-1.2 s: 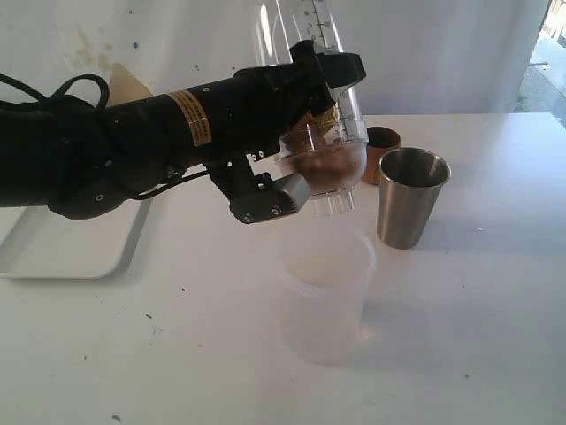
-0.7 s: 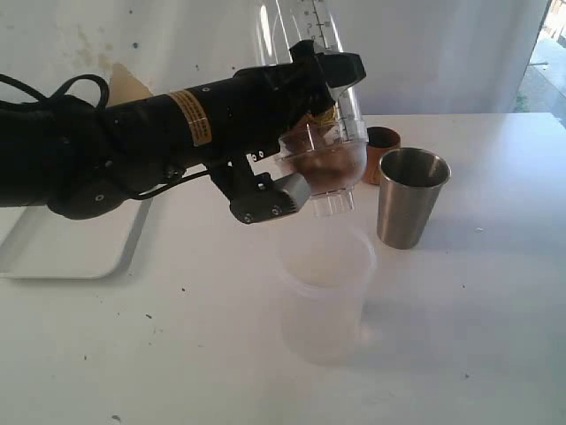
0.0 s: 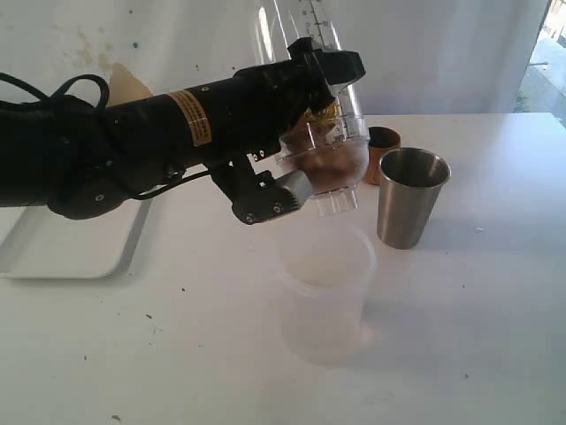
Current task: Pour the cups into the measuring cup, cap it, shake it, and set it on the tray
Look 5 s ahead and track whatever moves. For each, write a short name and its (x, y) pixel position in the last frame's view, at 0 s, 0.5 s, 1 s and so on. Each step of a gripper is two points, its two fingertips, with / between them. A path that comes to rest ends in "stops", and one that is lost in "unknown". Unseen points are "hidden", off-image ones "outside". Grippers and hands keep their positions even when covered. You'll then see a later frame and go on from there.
clear plastic shaker measuring cup: (314, 98) (311, 87) (165, 87) (28, 138) (49, 155) (70, 172) stops
robot's left gripper: (358, 64)/(304, 103) (297, 29)/(315, 114) (128, 71)/(198, 63) outside/(63, 118) (50, 156)/(110, 156) (37, 153)/(109, 153) (21, 136)/(98, 134) outside outside outside outside

